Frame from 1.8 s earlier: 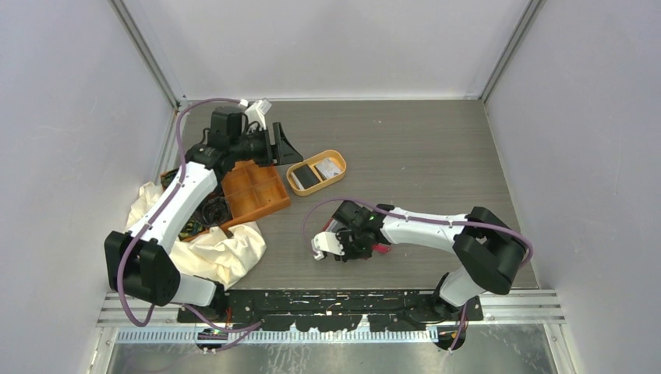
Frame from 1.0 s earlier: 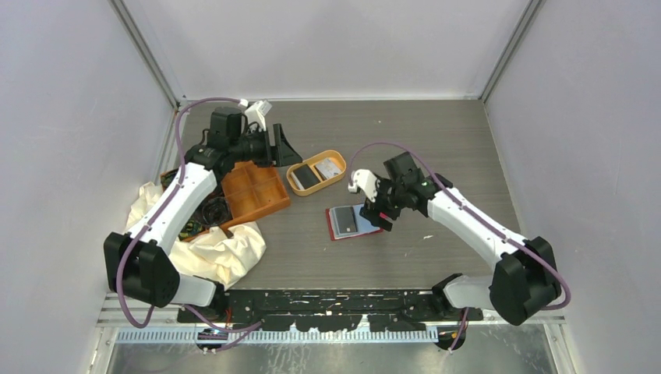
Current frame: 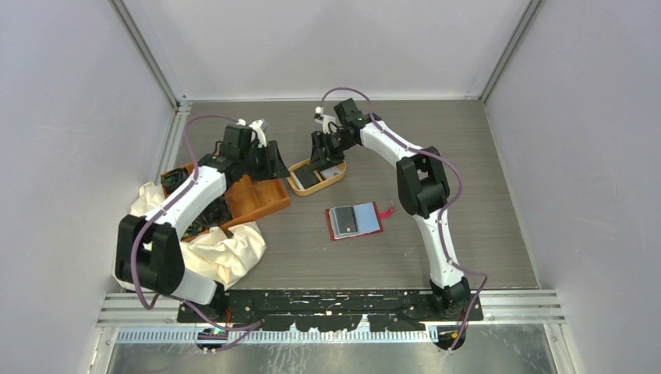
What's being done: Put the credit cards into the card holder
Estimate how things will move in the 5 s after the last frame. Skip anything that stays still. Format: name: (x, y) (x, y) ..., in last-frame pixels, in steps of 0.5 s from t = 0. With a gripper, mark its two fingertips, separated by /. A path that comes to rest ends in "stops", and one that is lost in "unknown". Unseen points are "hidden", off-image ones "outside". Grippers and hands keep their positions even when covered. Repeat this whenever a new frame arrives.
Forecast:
robot's left gripper: (277, 176)/(289, 173) (283, 183)/(294, 179) (287, 186)/(297, 181) (289, 186)/(299, 182) (285, 185)/(295, 181) (277, 175)/(287, 172) stops
robot's right gripper: (309, 171)/(318, 170) (308, 175)/(317, 175) (304, 176)/(312, 177) (299, 173)/(307, 176) (300, 177)/(305, 179) (296, 180)/(302, 182) (299, 181)/(304, 182) (304, 175)/(308, 176) (308, 174)/(310, 175) stops

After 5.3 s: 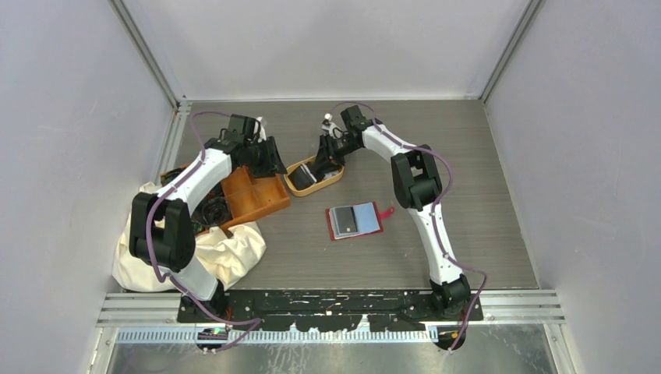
black credit card: (318, 169) (318, 169) (320, 166) (323, 166) (325, 167) (340, 157) (342, 171) (338, 177) (332, 181) (328, 201) (326, 228)
robot's left gripper: (276, 175)/(286, 171) (277, 175)/(287, 172) (277, 167)/(286, 163) (279, 161)/(287, 158) (281, 161)/(288, 158) (282, 159)/(289, 156) (282, 167)/(295, 173) (317, 190)/(324, 194) (328, 180)/(331, 182) (320, 192)/(321, 192) (329, 230)/(329, 230)
robot's right gripper: (311, 172)/(315, 174) (314, 173)/(315, 173) (322, 165)/(322, 165) (328, 165)/(328, 165) (329, 165)/(329, 165) (343, 155)/(343, 155) (347, 168)/(347, 168) (345, 172)/(345, 172) (338, 180)/(338, 180) (343, 198)/(348, 180) (364, 218)/(371, 197)

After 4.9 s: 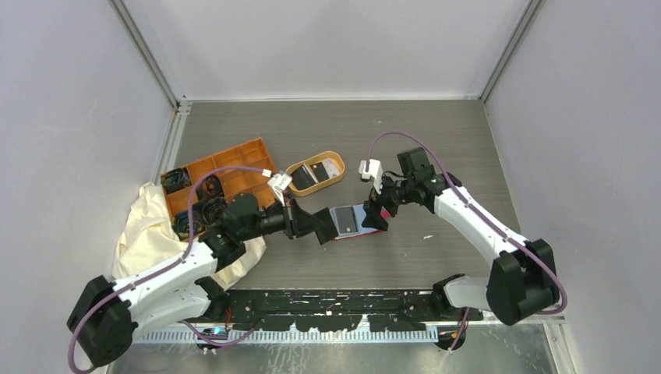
black credit card: (324, 225) (330, 237) (325, 241) (328, 242) (331, 239) (340, 230) (347, 224) stops
robot's left gripper: (324, 222)/(324, 223) (331, 233)/(331, 233) (325, 237)/(325, 237) (327, 238)/(327, 238) (331, 236)/(331, 236) (340, 232)/(341, 231) (347, 221)/(348, 220) stops
robot's right gripper: (363, 223)/(369, 198) (360, 201)/(363, 197) (350, 206)/(352, 204) (349, 217)/(350, 215) (367, 195)/(370, 190) (372, 209)/(374, 203) (370, 216)/(372, 211) stops

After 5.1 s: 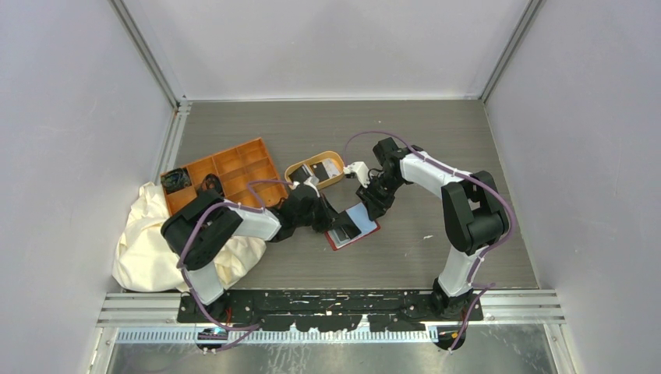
robot's right gripper: (370, 219)/(373, 214) (370, 220)/(372, 214) (369, 220)/(372, 214) (369, 220)/(372, 214) (369, 220)/(372, 214) (369, 220)/(372, 214) (367, 219)/(371, 213) (349, 232)/(349, 231) (342, 233)/(342, 232) (347, 230)/(347, 229) (351, 223)/(351, 221)

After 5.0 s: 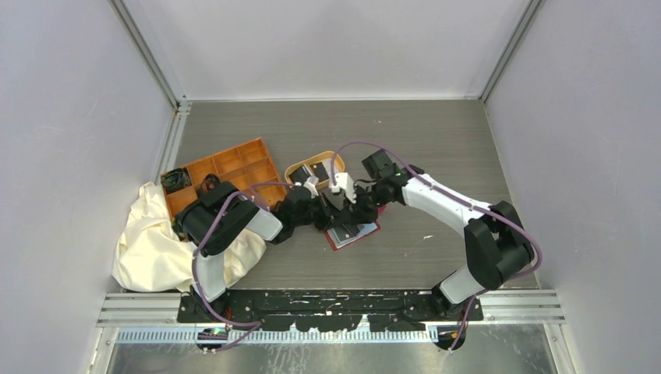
red card holder: (351, 226) (351, 226) (351, 226) (346, 231) (346, 239) (347, 250) (344, 254) (341, 255) stops
black credit card: (347, 223) (348, 223) (349, 224) (345, 229) (344, 236) (346, 247) (343, 252) (339, 254) stops
robot's left gripper: (349, 219)/(350, 219) (351, 222)/(351, 222) (353, 223)/(353, 223) (346, 229)/(347, 228) (348, 242)/(350, 241) (350, 251)/(352, 250) (349, 253)/(353, 251) (343, 255)/(347, 253) (338, 255)/(343, 254) (333, 256)/(337, 254) (332, 257)/(333, 256)
robot's right gripper: (351, 223)/(351, 222) (362, 211)/(363, 210) (365, 214)/(365, 213) (364, 214)/(365, 213) (362, 222)/(363, 219) (361, 237)/(361, 228) (362, 246)/(360, 235) (363, 246)/(360, 235) (362, 250)/(359, 240) stops

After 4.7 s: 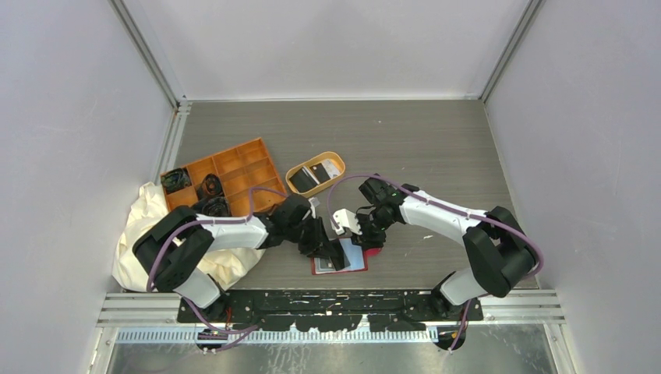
robot's left gripper: (333, 256)/(336, 255) (333, 256)/(334, 256) (339, 256)/(340, 256) (341, 254)/(342, 254) (343, 253)/(343, 253) (345, 252)/(345, 252) (344, 251)/(347, 250) (344, 250)/(347, 250) (345, 248)/(348, 247) (338, 243)/(343, 242) (329, 238)/(330, 238)
robot's right gripper: (362, 250)/(360, 240) (362, 250)/(360, 241) (363, 249)/(360, 241) (361, 247)/(359, 239) (362, 248)/(360, 240) (363, 244)/(362, 238) (354, 245)/(353, 238) (330, 255)/(329, 251) (343, 255)/(341, 252) (355, 252)/(353, 248) (351, 251)/(348, 244)

